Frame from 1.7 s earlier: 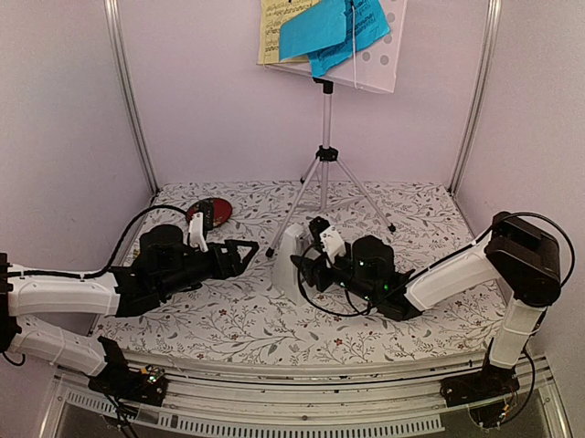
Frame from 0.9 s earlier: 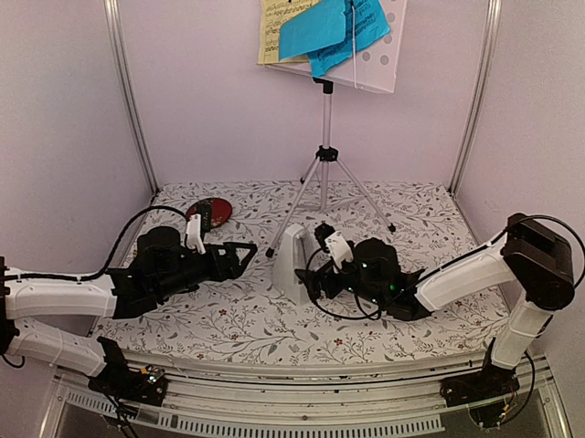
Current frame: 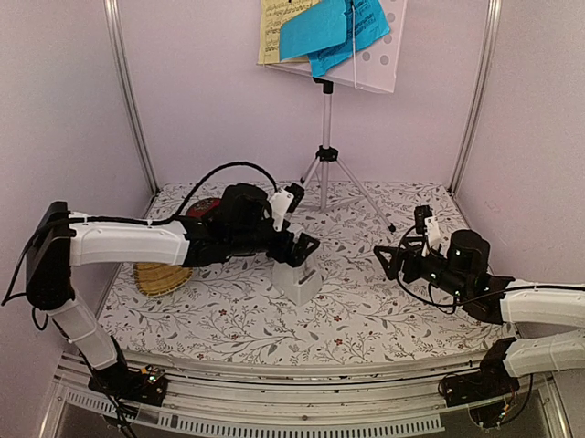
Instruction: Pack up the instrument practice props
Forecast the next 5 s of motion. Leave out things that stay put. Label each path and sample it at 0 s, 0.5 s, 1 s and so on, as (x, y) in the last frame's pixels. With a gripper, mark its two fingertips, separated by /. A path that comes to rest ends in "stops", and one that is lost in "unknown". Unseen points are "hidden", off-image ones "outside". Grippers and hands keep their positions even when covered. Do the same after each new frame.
white metronome: (296, 266) (296, 266) (296, 266) (296, 266) (296, 266) (298, 270) (308, 280) (320, 293) (320, 293) (319, 292) (312, 284)
robot's left gripper: (288, 225)/(317, 244) (290, 232)/(306, 242) (284, 232)/(315, 248) (241, 234)/(268, 236) (246, 253)/(272, 256) (250, 253)/(275, 257) (265, 269)/(291, 274) (258, 259)/(288, 269) (316, 219)/(324, 247) (331, 254)/(331, 274) (316, 245)/(326, 259)
robot's right gripper: (376, 248)/(403, 240) (373, 252)/(400, 245) (373, 251)/(400, 246) (348, 266)/(367, 266) (327, 279)/(339, 280) (322, 272)/(333, 273) (319, 258)/(332, 259) (337, 245)/(357, 245) (360, 240)/(384, 238) (377, 234)/(400, 231) (377, 235)/(400, 233)

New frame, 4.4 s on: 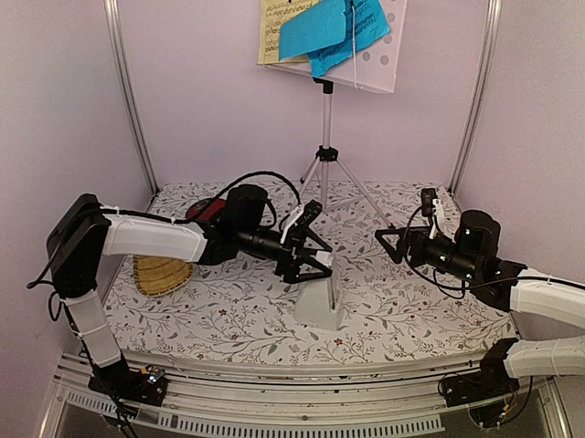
white metronome: (320, 293) (313, 287) (304, 271) (303, 270) (302, 269) (301, 267) (301, 267) (301, 267) (311, 266) (350, 261) (403, 253)
robot's left gripper: (331, 252)/(330, 274) (319, 247)/(327, 262) (299, 228)/(317, 234) (297, 228)/(315, 233) (297, 228)/(315, 233) (296, 228)/(314, 233) (287, 225)/(320, 236) (223, 201)/(255, 205) (201, 218)/(229, 219) (205, 225)/(234, 226) (210, 230)/(240, 232)
robot's right gripper: (377, 233)/(399, 231) (377, 235)/(400, 233) (347, 271)/(372, 264) (306, 297)/(333, 287) (297, 296)/(325, 285) (302, 295)/(317, 289) (307, 294)/(334, 281) (309, 240)/(334, 224) (289, 247)/(303, 232) (343, 233)/(364, 230) (420, 220)/(440, 228)

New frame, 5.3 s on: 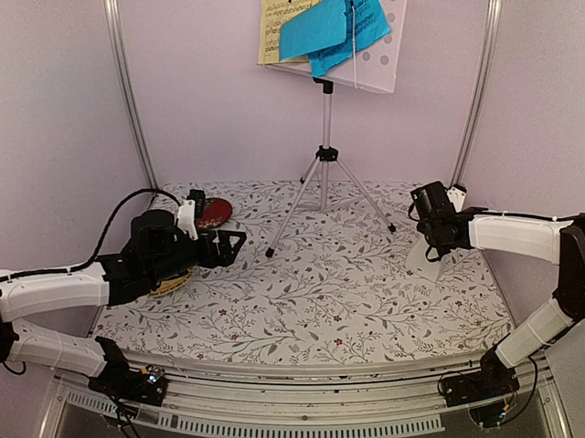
white tripod music stand: (327, 106) (327, 106) (327, 106) (324, 109) (303, 117) (301, 130) (301, 139) stops
blue sheet music: (335, 32) (335, 32) (335, 32) (333, 33) (319, 36) (327, 44) (334, 49) stops
yellow sheet music: (287, 29) (287, 29) (287, 29) (281, 31) (251, 36) (238, 45) (233, 51) stops
robot's left gripper: (215, 233)/(244, 236) (266, 184)/(288, 188) (299, 178)/(311, 181) (311, 187)/(312, 187) (288, 203)/(289, 203) (309, 230)/(313, 230) (306, 244)/(311, 244) (278, 221)/(320, 225) (245, 184)/(264, 194) (258, 115)/(273, 123) (241, 68)/(271, 90)
robot's right gripper: (434, 217)/(455, 229) (433, 184)/(467, 199) (426, 182)/(456, 190) (429, 182)/(457, 190) (430, 187)/(458, 196) (423, 193)/(450, 203) (414, 195)/(440, 204) (417, 187)/(440, 192) (443, 131)/(455, 131) (405, 110)/(408, 111) (411, 95)/(413, 95)

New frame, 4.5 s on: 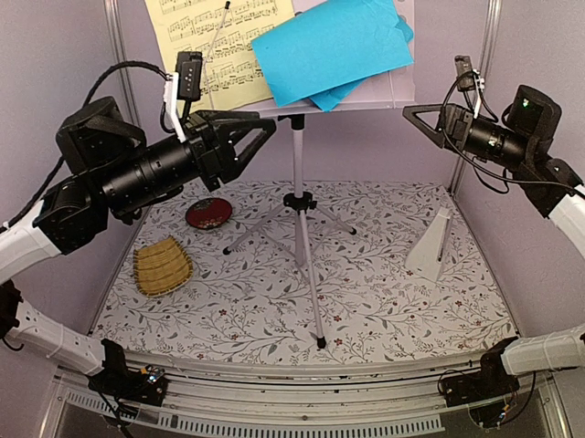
robot's left gripper: (260, 117)/(275, 125) (240, 67)/(269, 87) (246, 74)/(273, 110) (237, 58)/(263, 99) (249, 49)/(275, 93) (250, 15)/(286, 62) (278, 3)/(301, 28) (286, 7)/(288, 10) (283, 3)/(283, 3) stops
robot's right gripper: (405, 111)/(409, 111) (411, 96)/(413, 96) (411, 96)/(413, 96) (418, 94)/(419, 93) (420, 93)/(421, 93) (411, 97)/(412, 97) (400, 62)/(403, 62) (371, 43)/(378, 42) (363, 35)/(370, 34) (359, 34)/(365, 32) (364, 30)/(373, 27)

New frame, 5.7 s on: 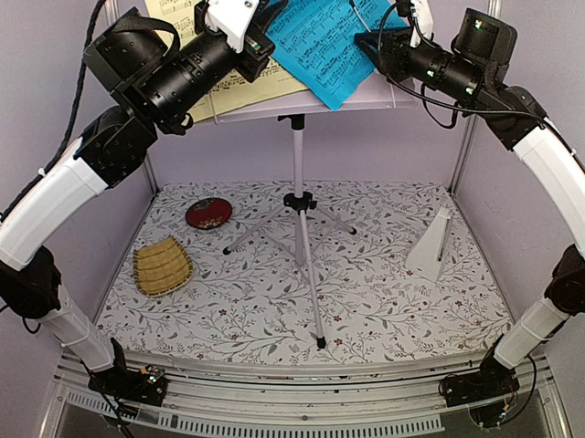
blue sheet music: (330, 37) (331, 42) (324, 46) (286, 40) (251, 61) (258, 112) (259, 104) (261, 60) (293, 113) (296, 222) (274, 283)
robot's left gripper: (283, 3)/(284, 3) (282, 2)/(283, 3) (286, 3)/(286, 3) outside (194, 56)/(194, 56) (210, 86)/(210, 86) (203, 82)/(203, 82) (146, 21)/(146, 21) (163, 28)/(163, 28) (254, 194)/(254, 194) (236, 252)/(236, 252)
robot's right gripper: (358, 37)/(366, 35) (366, 38)/(367, 37) (370, 34)/(371, 34) (371, 33)/(372, 33) (366, 36)/(374, 35) (357, 39)/(378, 35) (357, 40)/(382, 33) (364, 46)/(392, 38) (370, 58)/(401, 48) (403, 88)/(435, 77) (397, 146)/(433, 134)

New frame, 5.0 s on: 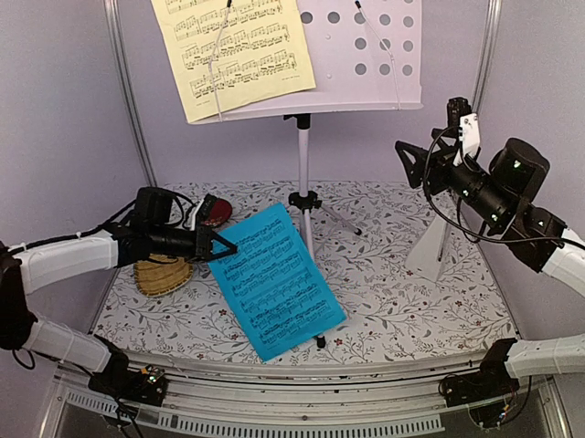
white tripod music stand: (303, 140) (303, 140) (303, 140) (303, 140) (303, 140) (303, 140) (303, 140) (303, 140) (306, 140) (317, 140) (322, 143)
blue sheet music: (274, 282) (258, 290) (238, 292) (236, 294) (235, 297) (235, 297) (235, 297) (235, 297) (235, 297) (235, 298) (236, 305)
yellow sheet music: (237, 52) (237, 52) (237, 52) (237, 52) (237, 52) (237, 52) (237, 52) (237, 52) (240, 52) (252, 52) (257, 54)
robot's left gripper: (236, 249)/(236, 249) (223, 259)/(223, 259) (207, 262)/(207, 262) (193, 247)/(216, 249) (181, 190)/(211, 192) (273, 237)/(299, 252) (292, 218)/(313, 226) (294, 219)/(311, 222) (311, 227)/(314, 228) (322, 228)/(326, 228) (328, 231)/(332, 231)
robot's right gripper: (397, 144)/(433, 132) (398, 171)/(432, 158) (395, 177)/(429, 166) (415, 169)/(447, 165) (393, 177)/(423, 173) (386, 186)/(412, 181) (395, 195)/(417, 188) (385, 204)/(407, 196) (383, 204)/(406, 196) (387, 202)/(409, 195) (391, 204)/(413, 198)

